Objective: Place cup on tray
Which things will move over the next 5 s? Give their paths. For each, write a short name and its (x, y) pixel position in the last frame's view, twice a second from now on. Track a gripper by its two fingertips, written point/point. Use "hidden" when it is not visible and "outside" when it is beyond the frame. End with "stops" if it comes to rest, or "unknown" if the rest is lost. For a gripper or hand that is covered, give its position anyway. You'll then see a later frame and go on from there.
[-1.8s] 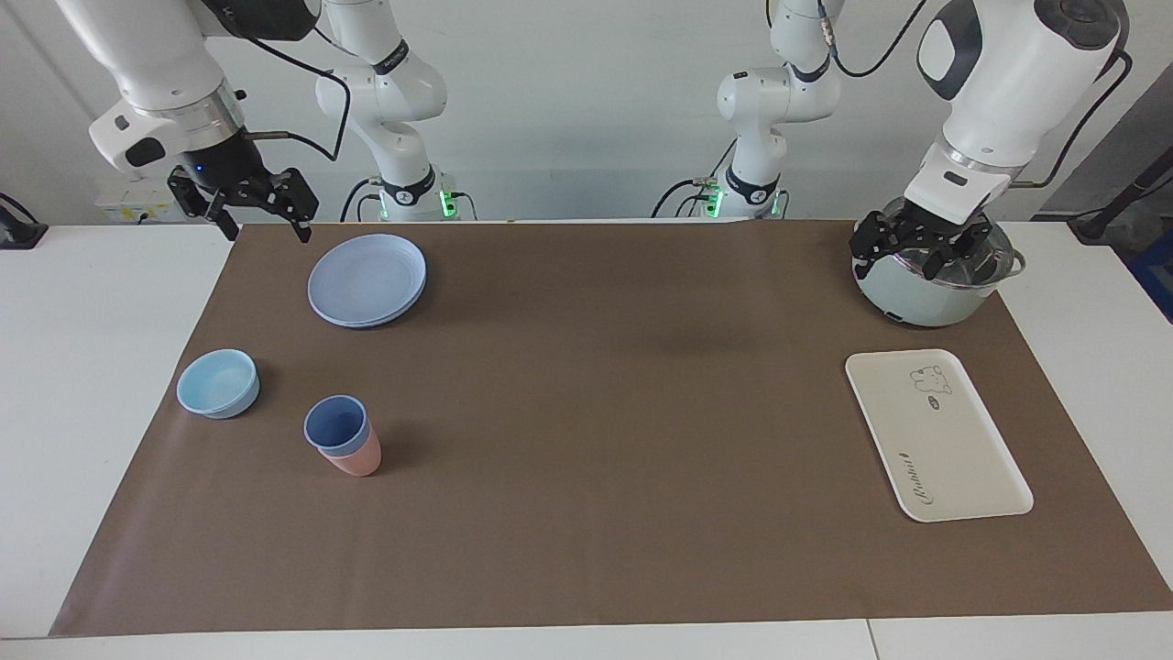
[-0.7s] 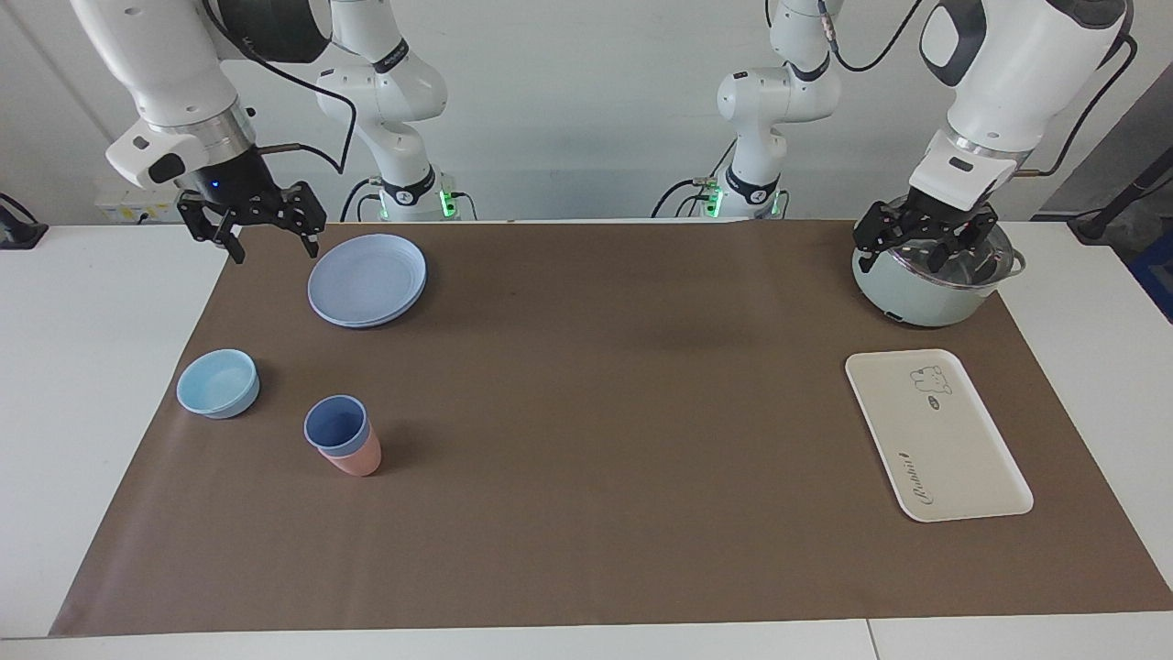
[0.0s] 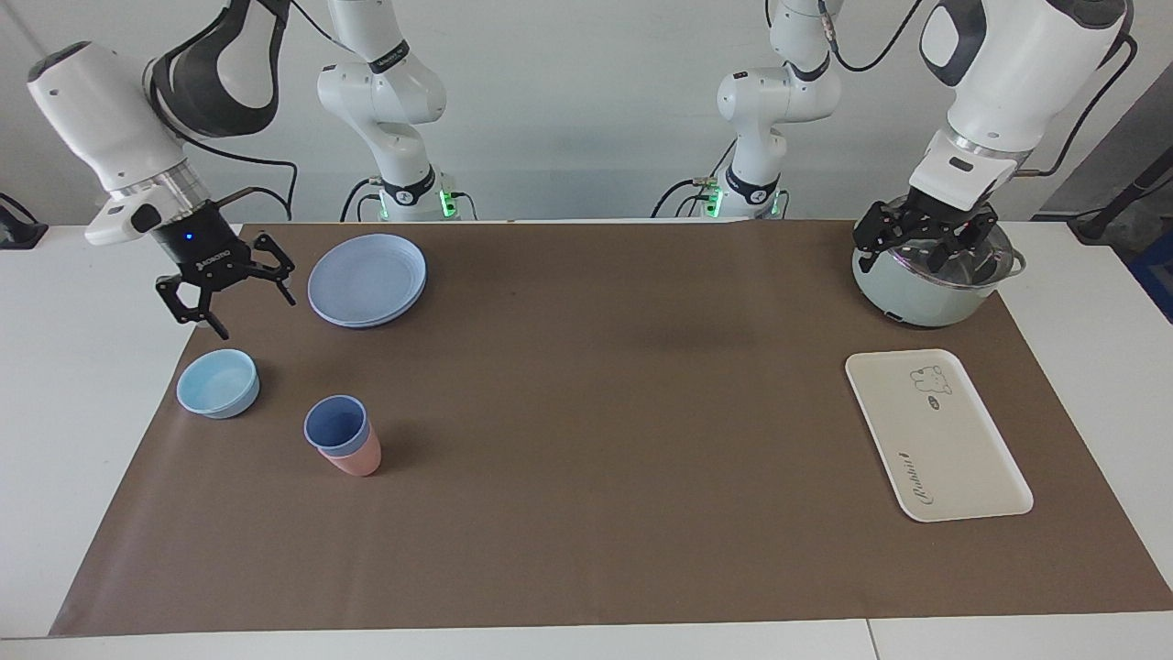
blue cup: (343, 431) (343, 431) (343, 431) (343, 431) (343, 431) (343, 431) (344, 432) (346, 433) (351, 426) (372, 397) (423, 362)
pink cup: (346, 442) (346, 442) (346, 442) (346, 442) (346, 442) (348, 442) (350, 443) (351, 444) (357, 439) (373, 409) (418, 372)
robot's left gripper: (868, 266)/(932, 266) (869, 266)/(933, 266) (869, 266)/(933, 266) (869, 266)/(933, 266) (869, 266)/(933, 266) (869, 266)/(933, 266) (869, 266)/(933, 266) (869, 266)/(933, 266) (868, 266)/(932, 266) (847, 266)/(910, 268) (774, 271)/(822, 282)
robot's right gripper: (228, 337)/(290, 306) (242, 392)/(295, 353) (264, 424)/(312, 383) (295, 450)/(339, 409) (313, 459)/(356, 417) (324, 462)/(368, 420) (330, 463)/(373, 420) (337, 464)/(375, 428) (334, 467)/(378, 432) (345, 433)/(389, 396) (414, 385)/(455, 348)

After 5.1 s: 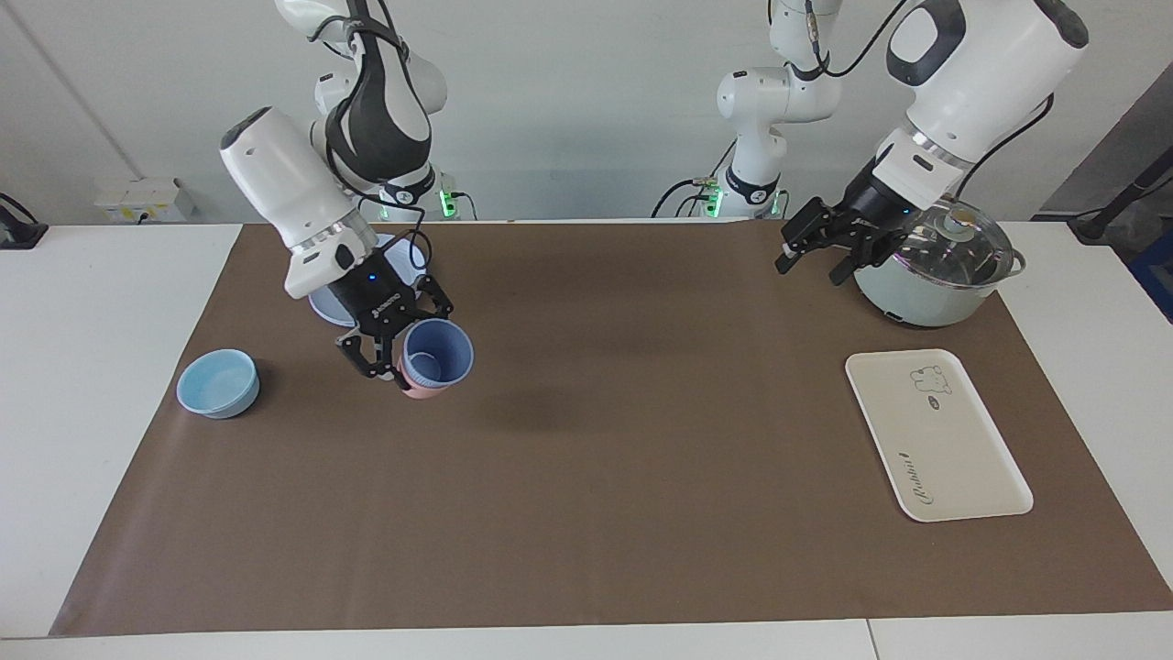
blue cup: (434, 356) (509, 317) (520, 306) (519, 308) (526, 306) (662, 342) (876, 377) (949, 385) (969, 396) (963, 411) (969, 412)
pink cup: (429, 365) (493, 325) (498, 314) (497, 315) (497, 315) (497, 319) (454, 353) (390, 386) (362, 427) (339, 437) (341, 445)
robot's left gripper: (747, 277)/(793, 288) (603, 314)/(641, 328) (560, 320)/(586, 330) (557, 319)/(559, 320) (567, 314)/(569, 315) (706, 344)/(709, 345) (926, 374)/(928, 375) (997, 381)/(1000, 381) (1005, 395)/(1008, 395) (1000, 406)/(1004, 406) (998, 400)/(1037, 403)
robot's right gripper: (424, 378)/(464, 342) (481, 343)/(515, 311) (491, 334)/(524, 303) (487, 337)/(521, 306) (490, 336)/(523, 305) (487, 339)/(521, 307) (433, 374)/(479, 342) (367, 415)/(414, 376) (341, 451)/(386, 413) (319, 458)/(363, 421) (321, 465)/(363, 430)

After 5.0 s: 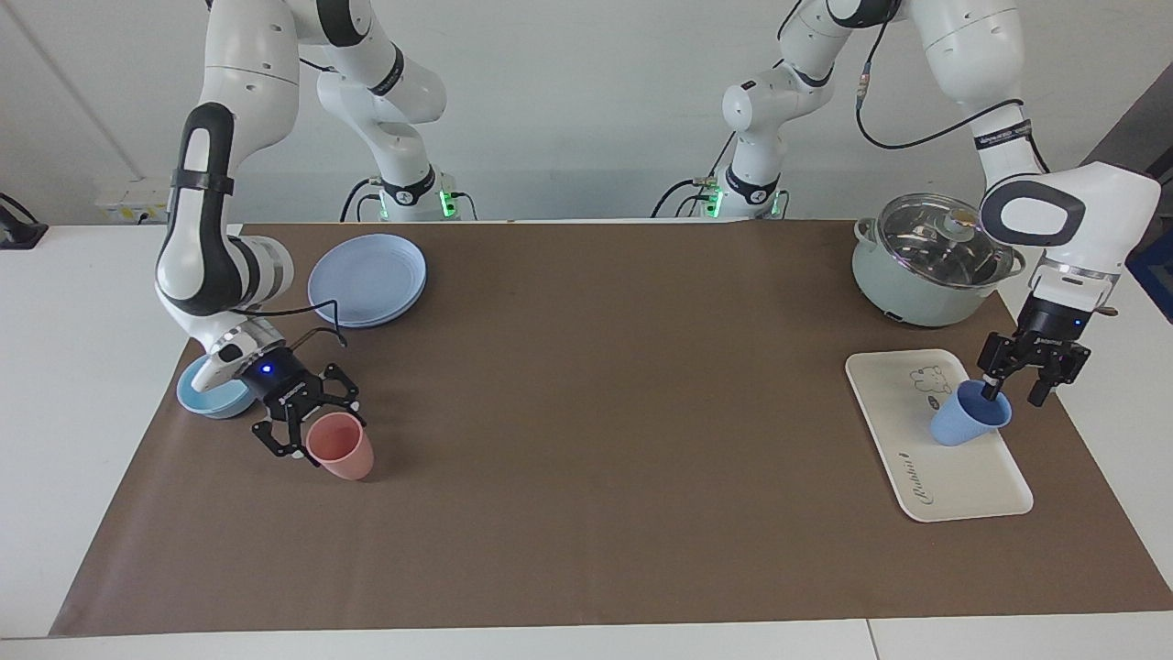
robot's left gripper: (996, 399)/(1037, 403) (1002, 357)/(1051, 367) (988, 316)/(1031, 327) (956, 283)/(1008, 290) (938, 266)/(1003, 271) (921, 236)/(988, 242) (898, 264)/(965, 266) (900, 271)/(966, 272) (900, 271)/(966, 272) (899, 269)/(965, 269) (905, 263)/(972, 262)
robot's right gripper: (322, 465)/(363, 429) (321, 462)/(362, 428) (315, 462)/(363, 422) (298, 446)/(351, 404) (280, 405)/(336, 365) (311, 363)/(373, 335) (315, 307)/(383, 297) (278, 244)/(348, 243) (265, 266)/(331, 267) (250, 258)/(317, 262) (247, 247)/(315, 251)

